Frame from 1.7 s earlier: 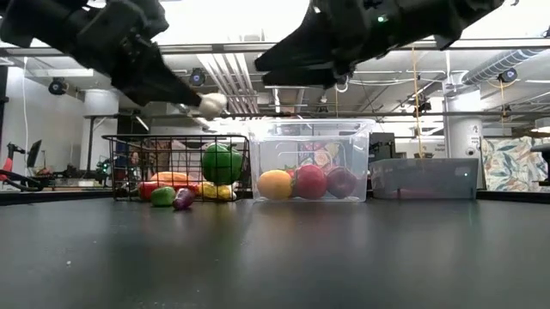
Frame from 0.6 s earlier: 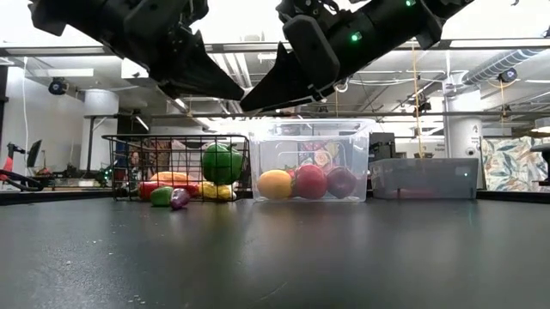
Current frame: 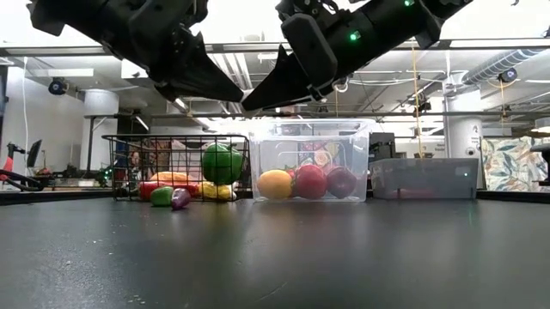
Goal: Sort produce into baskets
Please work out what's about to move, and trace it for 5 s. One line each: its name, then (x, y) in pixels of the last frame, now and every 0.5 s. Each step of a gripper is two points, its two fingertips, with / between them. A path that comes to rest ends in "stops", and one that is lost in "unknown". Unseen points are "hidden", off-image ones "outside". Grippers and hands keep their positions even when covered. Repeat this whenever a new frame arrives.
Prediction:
white garlic bulb: (251, 106) (287, 94) (339, 84) (404, 136) (402, 185) (392, 188) (386, 190) stops
small purple eggplant: (182, 199) (182, 199) (182, 199) (182, 199) (182, 199) (182, 199) (182, 199) (182, 199) (182, 199) (191, 200) (201, 200)
left gripper: (243, 99)/(242, 95) (199, 126)/(191, 125) (186, 119)/(190, 112) (184, 108)/(190, 103) (184, 110)/(191, 104) (170, 123)/(183, 115) (166, 139)/(185, 130) (177, 159)/(200, 150) (179, 177)/(208, 173) (173, 196)/(202, 198) (181, 198)/(204, 200)
right gripper: (242, 105)/(251, 109) (284, 97)/(296, 100) (335, 87)/(349, 94) (397, 141)/(412, 139) (396, 154)/(413, 149) (387, 132)/(406, 130) (378, 115)/(400, 115) (371, 105)/(393, 108) (368, 102)/(390, 106) stops

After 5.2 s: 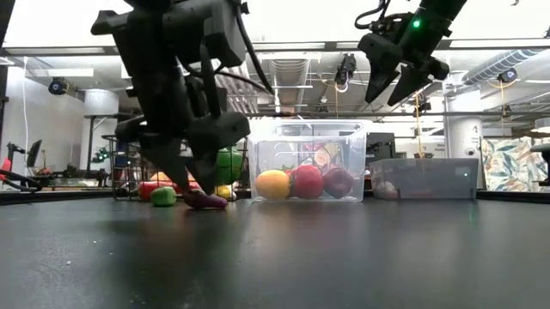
small purple eggplant: (204, 200) (205, 200) (211, 199) (222, 186) (256, 126) (285, 37) hidden hidden hidden (311, 10) (341, 69)
left gripper: (188, 193)/(210, 194) (200, 209)/(202, 201) (204, 210)/(205, 203) (213, 196)/(216, 189) (248, 135)/(249, 129) (283, 41)/(281, 36) (283, 0)/(281, 0) (287, 0)/(285, 0) (287, 0)/(282, 0) (269, 68)/(284, 61) (234, 110)/(228, 108)
right gripper: (367, 102)/(389, 106) (367, 102)/(389, 106) (367, 102)/(389, 106) (360, 95)/(379, 101) (324, 56)/(335, 73) (330, 1)/(333, 0) outside outside outside (315, 1)/(316, 0) (332, 62)/(341, 64)

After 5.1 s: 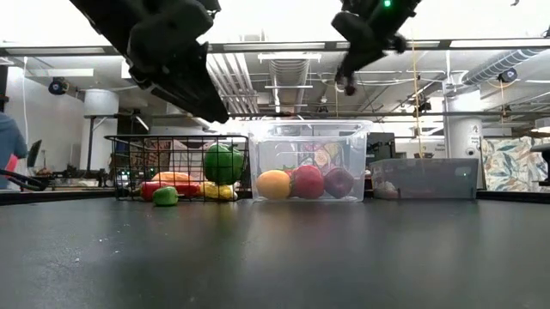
small purple eggplant: (349, 85) (407, 112) (424, 137) (416, 174) (410, 191) stops
left gripper: (225, 122)/(213, 121) (226, 121)/(214, 120) (227, 120)/(215, 120) (228, 120)/(216, 119) (229, 119)/(216, 119) (215, 129)/(213, 127) (195, 145)/(210, 138) (178, 153)/(197, 150) (161, 159)/(183, 161) (149, 165)/(174, 171) (153, 175)/(179, 182)
right gripper: (337, 79)/(347, 81) (401, 111)/(410, 109) (415, 135)/(425, 133) (411, 140)/(425, 135) (395, 127)/(412, 124) (379, 112)/(397, 110) (365, 98)/(382, 98) (363, 98)/(380, 98) (362, 101)/(379, 100) stops

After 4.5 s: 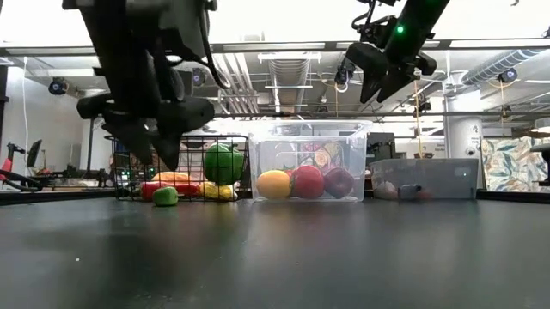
small green pepper: (165, 197) (166, 197) (166, 197) (167, 197) (168, 189) (170, 181) (171, 175) hidden hidden hidden hidden
left gripper: (149, 165)/(174, 170) (152, 175)/(178, 181) (156, 184)/(183, 192) (160, 194)/(188, 203) (163, 189)/(186, 196) (165, 185)/(183, 189) (175, 168)/(188, 171) (212, 105)/(219, 105) (249, 42)/(250, 39) (272, 2)/(270, 0) (275, 1)/(271, 0)

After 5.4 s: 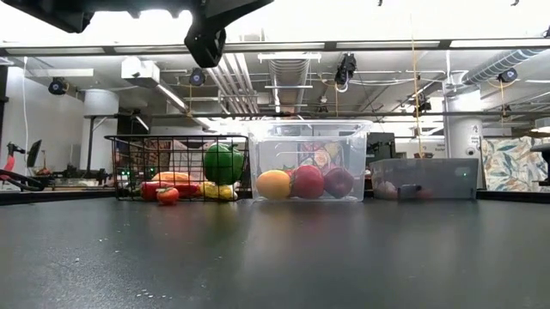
small green pepper: hidden hidden hidden hidden hidden (390, 92) (418, 126) (429, 161) (437, 189) (447, 193) (447, 193)
left gripper: (274, 0)/(271, 0) (272, 0)/(268, 0) (279, 9)/(273, 0) (260, 71)/(261, 28) (217, 103)/(226, 76) (170, 126)/(187, 118) (151, 133)/(167, 129) (138, 138)/(149, 133) (138, 145)/(145, 138) (132, 161)/(138, 154) (152, 181)/(154, 162)
right gripper: outside outside outside outside outside (387, 99)/(395, 99) (414, 132)/(423, 132) (423, 160)/(433, 159) (421, 161)/(436, 161) (409, 147)/(425, 148) (399, 121)/(414, 125)

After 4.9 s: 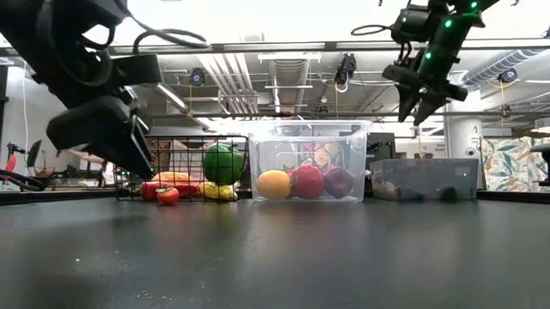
small red tomato: (168, 196) (168, 196) (168, 196) (168, 196) (168, 196) (168, 196) (170, 196) (174, 190) (187, 140) (202, 65) (214, 5)
left gripper: (149, 180)/(152, 160) (164, 182)/(163, 169) (174, 184)/(170, 176) (176, 188)/(171, 181) (178, 195)/(174, 188) (180, 202)/(175, 194) (179, 203)/(175, 196) (183, 195)/(179, 189) (193, 147)/(188, 140) (206, 74)/(201, 65) (217, 15)/(211, 5)
right gripper: (400, 122)/(415, 125) (393, 118)/(408, 122) (391, 117)/(405, 121) (393, 119)/(407, 124) (393, 119)/(407, 124) (393, 119)/(407, 124) (393, 119)/(407, 124) (394, 120)/(407, 124) (380, 100)/(393, 107) outside outside

